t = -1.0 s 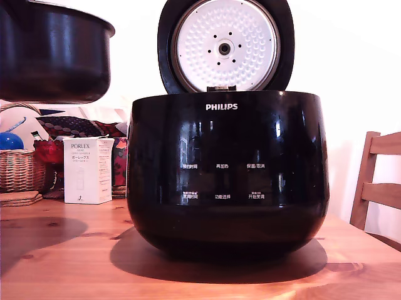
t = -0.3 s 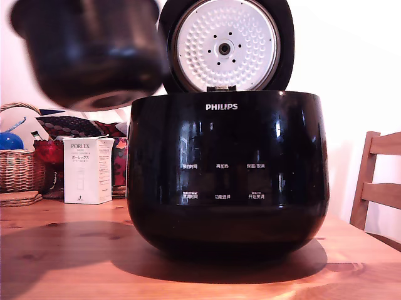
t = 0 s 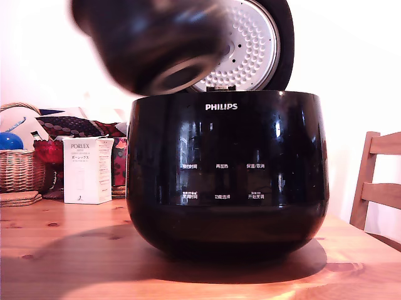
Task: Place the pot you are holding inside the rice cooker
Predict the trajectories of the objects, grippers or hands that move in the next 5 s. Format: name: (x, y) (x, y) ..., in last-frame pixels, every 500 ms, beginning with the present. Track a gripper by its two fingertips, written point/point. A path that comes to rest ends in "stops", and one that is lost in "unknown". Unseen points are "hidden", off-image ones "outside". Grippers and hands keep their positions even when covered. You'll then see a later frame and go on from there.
black inner pot: (151, 36) (199, 22) (217, 40) (219, 64) (220, 80) (222, 103) (223, 111) (223, 114) (222, 128) (222, 131) (222, 131)
black robot gripper: outside outside outside outside (181, 73)/(187, 68) (182, 93)/(187, 89) (181, 99)/(187, 95) (181, 99)/(186, 95) (173, 100)/(184, 98) (151, 84)/(163, 83) (126, 58)/(135, 57)

